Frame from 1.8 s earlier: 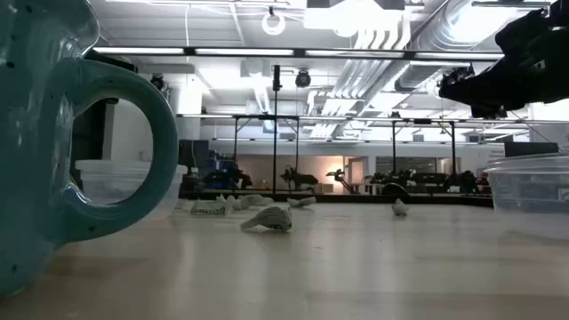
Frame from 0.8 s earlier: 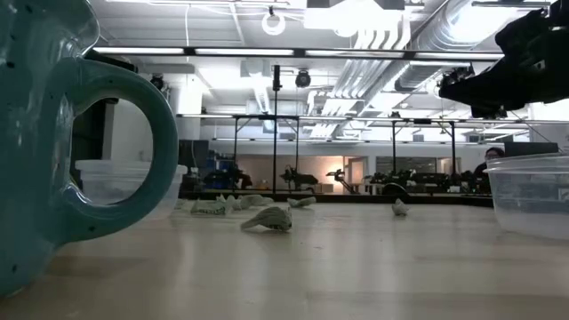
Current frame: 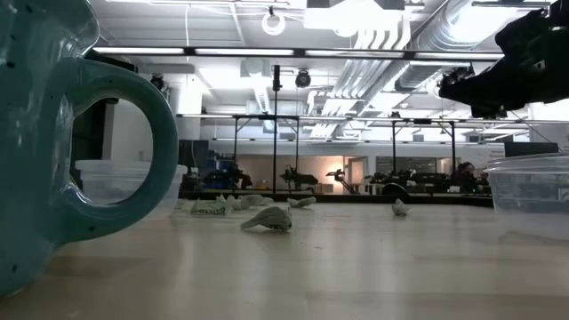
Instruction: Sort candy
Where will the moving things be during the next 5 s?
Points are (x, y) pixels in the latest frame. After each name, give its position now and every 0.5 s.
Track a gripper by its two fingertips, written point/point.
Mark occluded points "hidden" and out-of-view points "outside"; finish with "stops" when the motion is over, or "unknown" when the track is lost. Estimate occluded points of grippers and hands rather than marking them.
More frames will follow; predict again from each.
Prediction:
small wrapped candy: (400, 208) (400, 208) (400, 208) (400, 208) (400, 208) (400, 208) (399, 179) (399, 151) (398, 122) (465, 171) (532, 220)
robot's right gripper: (442, 93)/(442, 93) (442, 93)/(442, 93) (442, 92)/(442, 93) (436, 83)/(435, 85) (404, 107)/(398, 108) (395, 173)/(382, 165) (406, 212)/(389, 202) (409, 219)/(405, 218) (405, 128)/(405, 128) (512, 122)/(512, 122) (546, 119)/(531, 125)

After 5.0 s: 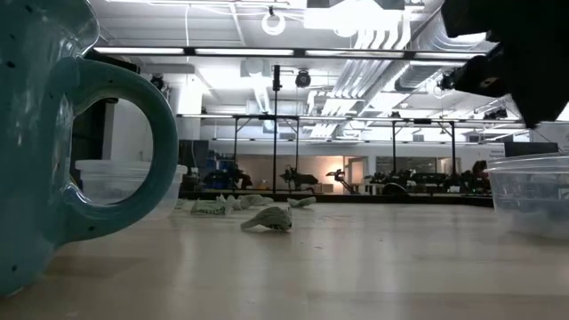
green wrapped candy: (269, 220) (269, 220) (267, 220) (274, 214) (321, 206) (409, 209) (497, 211) (549, 212) stops
robot's right gripper: (546, 119)/(531, 125) (307, 72)/(301, 86) (264, 205)/(257, 203) (276, 232)/(271, 227) (348, 159)/(347, 159) (497, 110)/(496, 110) (554, 157)/(544, 158) (348, 70)/(340, 69) (296, 145)/(299, 145) (295, 198)/(298, 195) (297, 202)/(299, 201)

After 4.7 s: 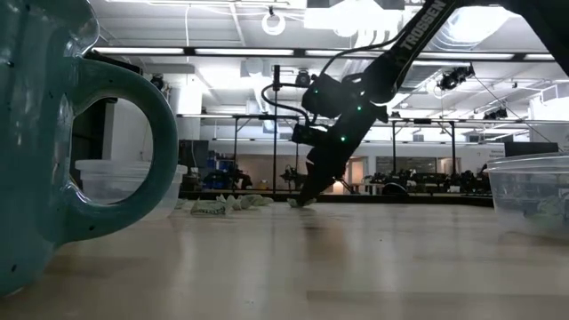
green wrapped candy: (301, 202) (303, 204) (309, 204) (309, 204) (309, 204) (314, 203) (344, 192) (439, 140) (514, 147) (541, 203) (541, 203)
robot's right gripper: (297, 203)/(299, 200) (302, 205)/(302, 204) (325, 173)/(325, 173) (304, 134)/(304, 135) (310, 206)/(306, 200) (312, 207)/(310, 207) (329, 189)/(329, 189) (456, 122)/(455, 122) (538, 121)/(535, 121) (483, 117)/(465, 119) (323, 120)/(322, 121)

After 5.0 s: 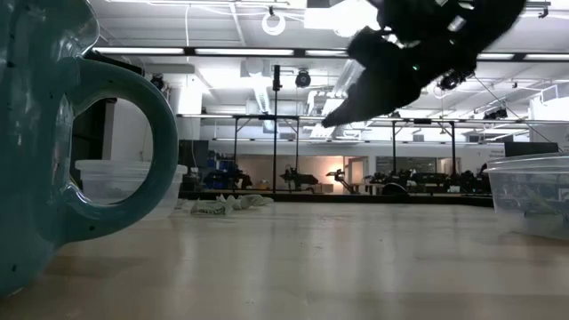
robot's left gripper: (144, 60)/(140, 57) (144, 60)/(140, 57) (151, 63)/(146, 54) (181, 95)/(187, 83) (169, 169)/(181, 166) (169, 197)/(181, 194) (170, 193)/(171, 192) (177, 124)/(177, 122) (186, 121)/(185, 114) (226, 170)/(228, 159) (219, 199)/(219, 197)
robot's right gripper: (323, 120)/(322, 121) (403, 82)/(402, 84) (428, 101)/(426, 103) (426, 104)/(425, 105) (426, 106)/(425, 107) (428, 114)/(427, 115) (428, 114)/(427, 115) (427, 114)/(427, 115) (428, 115)/(427, 116) stops

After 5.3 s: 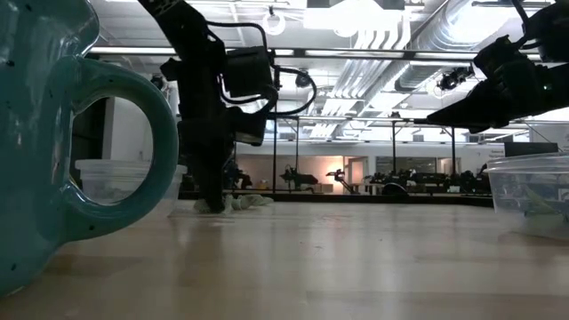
candy in printed wrapper: (210, 207) (172, 180) (135, 153) hidden hidden hidden hidden hidden hidden hidden hidden
pale wrapped candy: (222, 202) (222, 202) (222, 202) (222, 202) (222, 202) (221, 202) (212, 198) (185, 154) hidden hidden hidden
robot's left gripper: (218, 198)/(218, 197) (212, 136)/(211, 136) (142, 139)/(138, 135) (169, 149)/(165, 142) (217, 161)/(226, 159) (217, 190)/(230, 187) (216, 196)/(219, 196) (181, 137)/(181, 137) (153, 136)/(151, 135) (237, 154)/(254, 146) (230, 187)/(248, 186)

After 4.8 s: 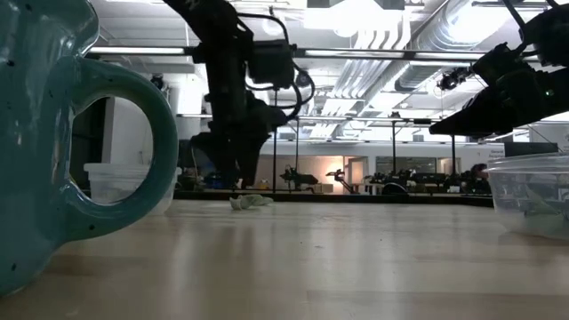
pale wrapped candy: (238, 204) (239, 204) (231, 194) hidden hidden hidden hidden hidden hidden hidden hidden
pale wrapped candy: (251, 202) (251, 202) (251, 202) (251, 202) (251, 202) (251, 202) (251, 202) (232, 191) (199, 151) hidden hidden
robot's left gripper: (233, 174)/(252, 170) (231, 195)/(246, 195) (218, 185)/(221, 186) (155, 113)/(155, 113) (142, 106)/(140, 104) (263, 141)/(271, 137) (247, 194)/(249, 198) (245, 196)/(245, 196) (183, 134)/(182, 133) (124, 134)/(122, 133) (165, 150)/(158, 147)

